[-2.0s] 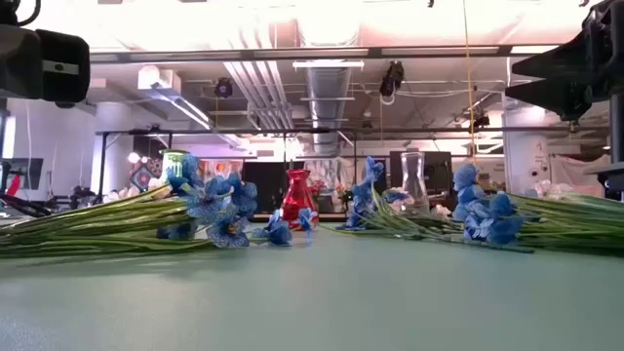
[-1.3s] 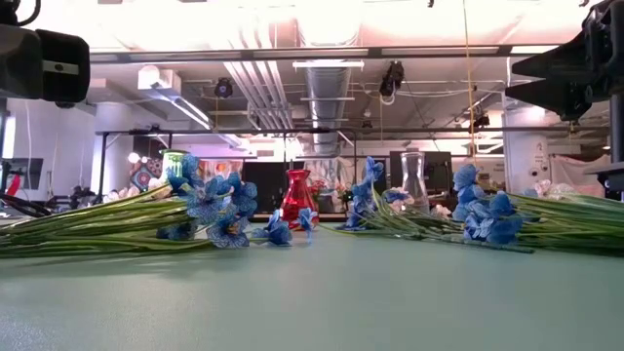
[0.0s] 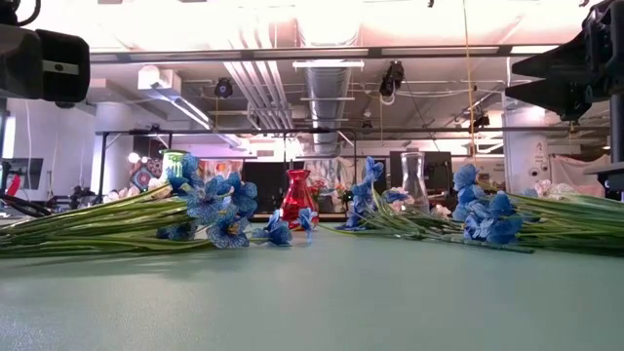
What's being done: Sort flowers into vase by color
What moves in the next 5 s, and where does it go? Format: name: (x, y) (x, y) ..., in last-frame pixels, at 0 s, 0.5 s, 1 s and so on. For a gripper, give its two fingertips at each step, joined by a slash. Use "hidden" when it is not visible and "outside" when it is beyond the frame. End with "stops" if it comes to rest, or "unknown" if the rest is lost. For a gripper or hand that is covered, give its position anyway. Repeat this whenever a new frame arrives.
blue flower bunch: (180, 214) (180, 214) (180, 214) (180, 214) (180, 214) (180, 214) (180, 214) (180, 214) (184, 210) (192, 197) (200, 185)
robot's left gripper: outside outside (79, 24)/(4, 5) outside (173, 57)/(170, 16) (185, 58)/(198, 24) (117, 108)/(125, 102) (93, 137)/(94, 136) (99, 196)/(119, 201) (93, 240)/(110, 257) (103, 245)/(103, 245)
robot's right gripper: (516, 78)/(509, 94) (516, 82)/(509, 91) (517, 68)/(510, 97) (520, 34)/(508, 75) (521, 33)/(508, 72) (521, 32)/(508, 73) (521, 30)/(508, 74) (521, 31)/(508, 74) (527, 20)/(510, 67) (525, 0)/(508, 49) (524, 1)/(508, 50)

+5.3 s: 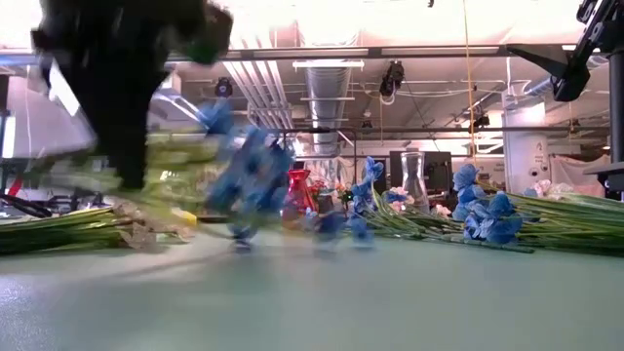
blue flower bunch: (205, 177) (258, 115) (311, 52) (321, 40) (301, 60) (304, 75) (308, 89) (332, 113) (334, 120) (330, 123) (330, 124)
robot's left gripper: (139, 180)/(139, 180) (302, 55)/(302, 55) (354, 21)/(354, 21) (313, 36)/(313, 36) (302, 78)/(302, 78) (307, 98)/(307, 98) (305, 111)/(306, 109) (305, 124)/(315, 115) (292, 129)/(306, 118) (258, 115)/(262, 90) (139, 129)/(150, 109)
robot's right gripper: (524, 1)/(508, 49) (524, 2)/(508, 51) (523, 12)/(508, 59) stops

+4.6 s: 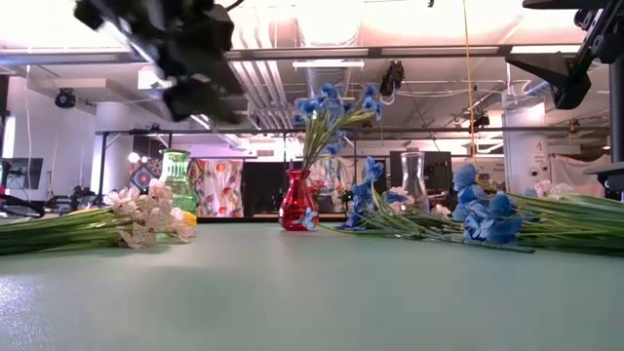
yellow tulip: hidden hidden hidden hidden hidden (41, 214) (83, 151) (153, 47) (183, 39) (195, 39) (181, 42)
robot's left gripper: (234, 121)/(239, 95) (123, 130)/(135, 109) (11, 171)/(32, 171) outside outside outside outside (137, 63)/(137, 63) outside outside (180, 22)/(180, 22)

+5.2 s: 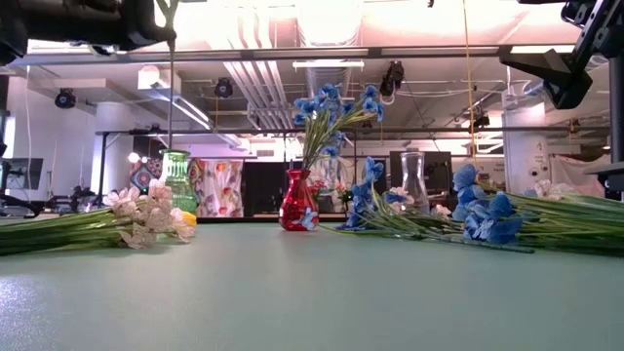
yellow tulip: (172, 44) (172, 54) (175, 66) (182, 98) (176, 94) (177, 113) (223, 221) (220, 235) (204, 236) stops
green glass vase: (175, 190) (175, 190) (175, 190) (175, 190) (175, 190) (175, 192) (187, 204) (219, 209) (214, 208) (196, 208) (196, 208)
robot's left gripper: (175, 33)/(175, 33) (173, 52)/(173, 52) (176, 63)/(181, 61) (175, 80)/(188, 76) (172, 91)/(188, 84) (153, 108)/(166, 85) (143, 98)/(157, 81) (162, 100)/(162, 91) (176, 145)/(171, 148) (205, 161)/(183, 169) (218, 190)/(188, 200)
robot's right gripper: (518, 15)/(503, 65) (518, 15)/(503, 65) (518, 15)/(503, 65) (518, 15)/(503, 66) (518, 14)/(504, 66) (519, 13)/(505, 67) (526, 6)/(508, 63) (526, 11)/(509, 67) (526, 11)/(509, 67) (527, 14)/(509, 69) (528, 22)/(511, 76)

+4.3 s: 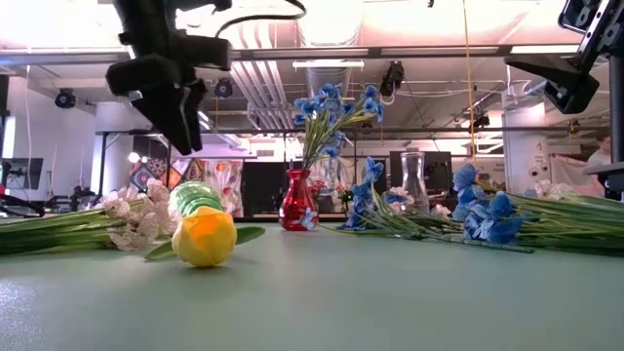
yellow tulip: (205, 236) (205, 236) (205, 236) (207, 236) (249, 233) (309, 231) (316, 231) (316, 232) (318, 232) (327, 232) (331, 232)
green glass vase: (196, 208) (196, 208) (197, 208) (197, 208) (199, 208) (205, 208) (209, 209) stops
robot's left gripper: (198, 150)/(187, 154) (214, 186)/(184, 196) (217, 194)/(187, 204) (218, 215)/(187, 223) (222, 212)/(211, 216) (222, 211)/(215, 213) (242, 212)/(223, 220) (244, 219)/(228, 227) (240, 217)/(236, 219) (245, 216)/(231, 223) (250, 227)/(229, 240)

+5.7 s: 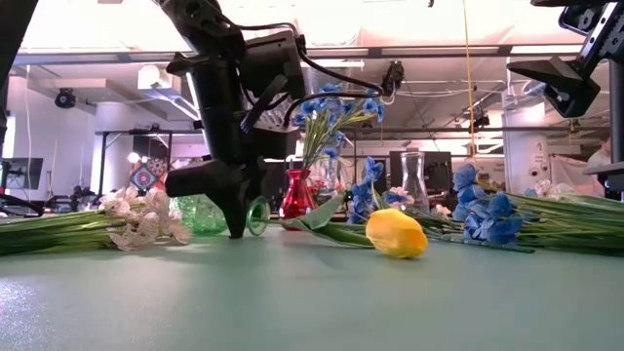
yellow tulip: (356, 229) (376, 216) (390, 188) (391, 166) (370, 133) (273, 32) hidden (220, 16) (199, 30) (213, 55) (239, 81)
green glass vase: (215, 211) (222, 187) (227, 156) (227, 146) (226, 139) (228, 96) (231, 50) (225, 83) (198, 120) (197, 145) (203, 169)
robot's left gripper: (256, 225)/(246, 233) (265, 198)/(256, 205) (277, 142)/(271, 145) (277, 141)/(272, 144) (272, 126)/(269, 129) (259, 70)/(259, 71) (243, 1)/outside (238, 51)/(242, 46) (206, 95)/(211, 92) (220, 116)/(225, 113) (221, 141)/(227, 140)
robot's right gripper: (533, 20)/(512, 74) (533, 20)/(512, 74) (534, 19)/(513, 73) (535, 6)/(511, 62) outside/(506, 32) outside outside outside outside outside outside

